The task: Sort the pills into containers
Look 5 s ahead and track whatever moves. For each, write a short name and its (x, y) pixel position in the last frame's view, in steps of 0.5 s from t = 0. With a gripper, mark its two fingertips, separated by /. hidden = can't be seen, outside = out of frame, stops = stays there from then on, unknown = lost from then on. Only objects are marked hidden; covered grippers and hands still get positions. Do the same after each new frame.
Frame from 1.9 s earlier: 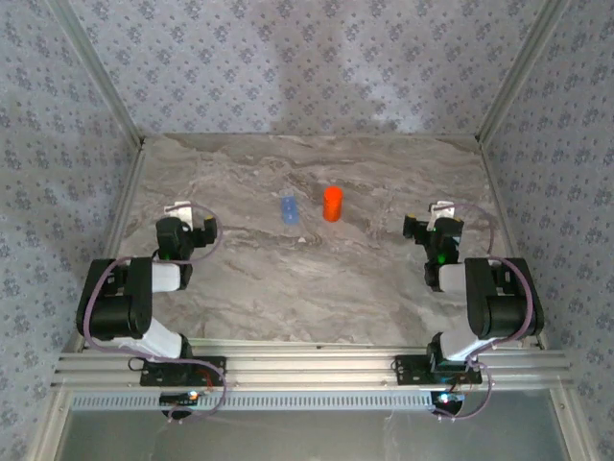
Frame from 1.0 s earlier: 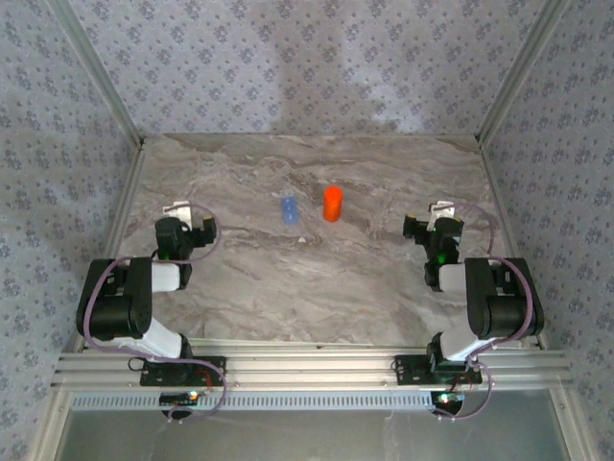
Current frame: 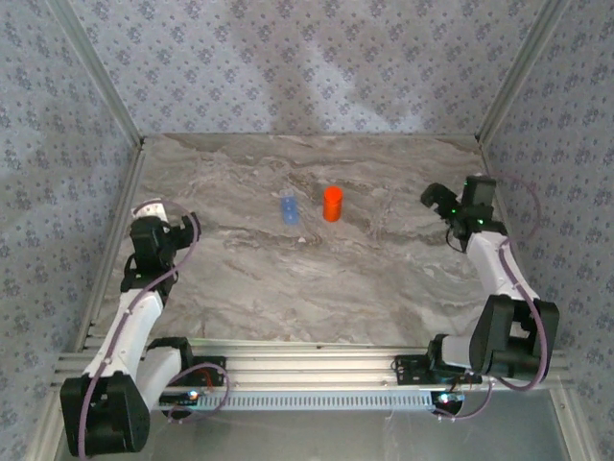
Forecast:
blue pill organizer: (289, 208) (289, 208) (289, 208) (289, 208) (289, 208) (289, 208) (289, 209) (290, 210) (295, 231) (297, 261) (296, 261)
robot's left gripper: (152, 225)/(187, 215) (157, 230)/(191, 217) (173, 226)/(204, 212) (184, 218)/(214, 205) (186, 217)/(215, 203) (187, 219)/(216, 205) (187, 224)/(216, 210) (187, 224)/(216, 208) (192, 224)/(216, 204) (196, 227)/(220, 208) (199, 228)/(222, 208)
robot's right gripper: (430, 194)/(455, 214) (332, 186)/(361, 190) (269, 191)/(298, 190) (275, 202)/(301, 200) (281, 208)/(305, 205) (279, 207)/(301, 204) (281, 211)/(300, 207) (284, 212)/(295, 209) (286, 234)/(298, 232) (290, 262)/(306, 257) (291, 249)/(315, 246)

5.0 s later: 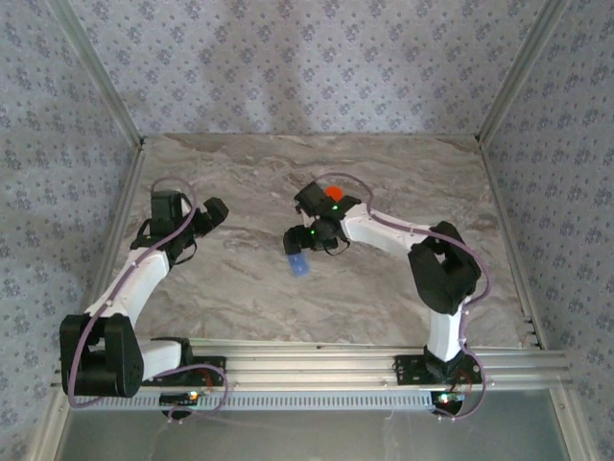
blue pill organizer: (296, 261) (296, 261) (296, 261) (295, 261) (292, 261) (287, 262) (282, 262) (271, 256) stops
robot's right gripper: (291, 249)/(316, 246) (295, 255)/(319, 254) (290, 258)/(311, 258) (278, 251)/(299, 250) (278, 259)/(299, 257) (277, 255)/(299, 254) (273, 266)/(295, 264) (245, 253)/(264, 251) (253, 202)/(273, 204) (249, 223)/(267, 224) (251, 235)/(268, 237)

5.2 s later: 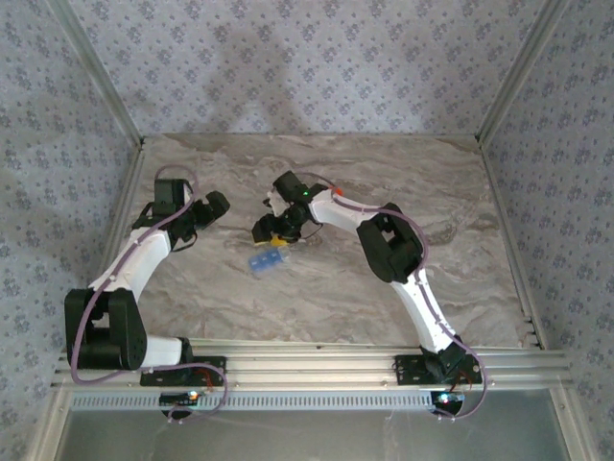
blue pill organizer: (269, 259) (269, 269) (269, 269) (268, 269) (268, 268) (268, 266) (275, 259) (280, 244) (281, 233) (279, 229) (278, 226)
robot's left gripper: (199, 224)/(223, 205) (200, 227)/(224, 207) (201, 226)/(225, 206) (201, 226)/(224, 206) (199, 226)/(222, 205) (199, 226)/(220, 204) (207, 221)/(223, 202) (238, 221)/(249, 203) (255, 215)/(263, 197) (261, 218)/(270, 200) (265, 219)/(274, 201)
robot's right gripper: (256, 242)/(272, 244) (263, 271)/(280, 270) (266, 273)/(287, 263) (265, 281)/(284, 267) (268, 280)/(284, 268) (269, 282)/(284, 269) (275, 278)/(285, 271) (280, 248)/(290, 244) (278, 244)/(288, 242) (276, 241)/(286, 239) (274, 239)/(285, 237)

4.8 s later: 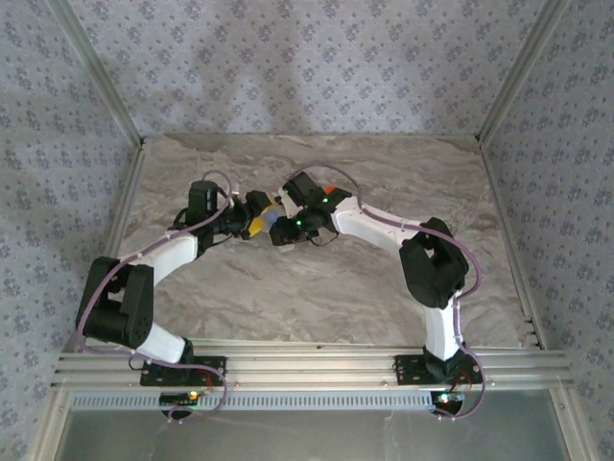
robot's left gripper: (265, 221)/(274, 203) (265, 218)/(274, 199) (263, 219)/(273, 200) (264, 214)/(274, 195) (266, 213)/(276, 194) (265, 214)/(276, 195) (265, 216)/(276, 197) (265, 216)/(276, 197) (265, 216)/(276, 197) (266, 214)/(277, 195) (267, 202)/(278, 182)

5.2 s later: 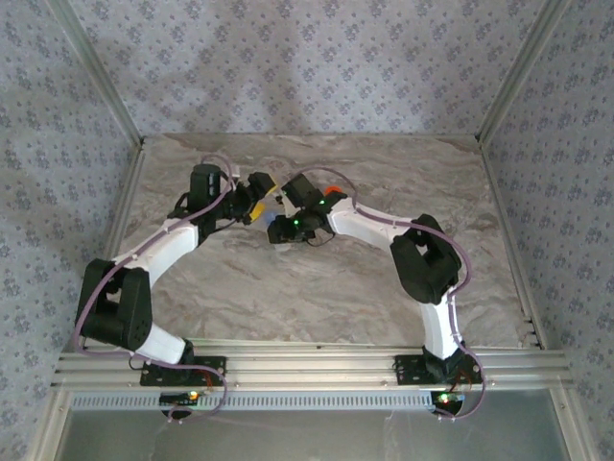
blue pill organizer: (275, 229) (275, 225) (275, 224) (275, 223) (275, 223) (277, 226) (281, 225) (286, 217) (286, 217) (284, 218) (281, 219)
robot's right gripper: (272, 239)/(283, 238) (271, 235)/(282, 234) (272, 234)/(282, 233) (271, 234)/(281, 234) (268, 230)/(279, 230) (267, 230)/(278, 230) (279, 239)/(289, 239) (279, 226)/(289, 226) (281, 226)/(291, 227) (279, 226)/(290, 227) (275, 229)/(286, 229)

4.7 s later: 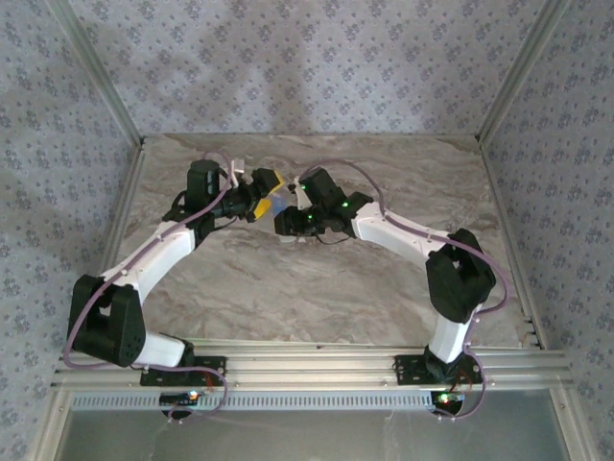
blue pill organizer: (282, 218) (281, 219) (281, 217) (278, 220) (276, 223) (280, 228) (289, 239) (296, 251) (305, 256) (310, 254) (312, 253)
robot's left gripper: (272, 203)/(283, 182) (271, 203)/(283, 183) (269, 206)/(282, 186) (268, 206)/(281, 186) (269, 206)/(281, 185) (271, 191)/(283, 170) (241, 191)/(254, 167) (241, 198)/(255, 175) (242, 199)/(256, 176) (243, 199)/(259, 177) (251, 215)/(272, 198)
robot's right gripper: (277, 228)/(287, 229) (276, 229)/(287, 229) (277, 227)/(288, 227) (272, 230)/(283, 230) (271, 231)/(282, 231) (268, 234)/(279, 234) (294, 246)/(304, 243) (300, 269)/(310, 261) (305, 274)/(323, 260) (333, 252)/(354, 247) (312, 236)/(335, 234)

